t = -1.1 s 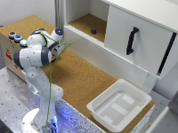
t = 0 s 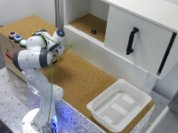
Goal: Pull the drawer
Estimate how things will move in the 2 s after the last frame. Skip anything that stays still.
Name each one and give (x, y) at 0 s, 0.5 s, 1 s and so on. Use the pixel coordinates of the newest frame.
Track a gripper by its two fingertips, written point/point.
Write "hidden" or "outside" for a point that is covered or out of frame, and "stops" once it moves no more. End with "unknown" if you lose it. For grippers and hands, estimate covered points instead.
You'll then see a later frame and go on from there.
wooden drawer: (38, 53) (40, 54) (42, 56) (44, 57) (45, 58)
gripper: (52, 52)/(51, 50) (54, 53)/(52, 51) (56, 54)/(54, 52) (58, 55)/(56, 54) (60, 57)/(58, 55)

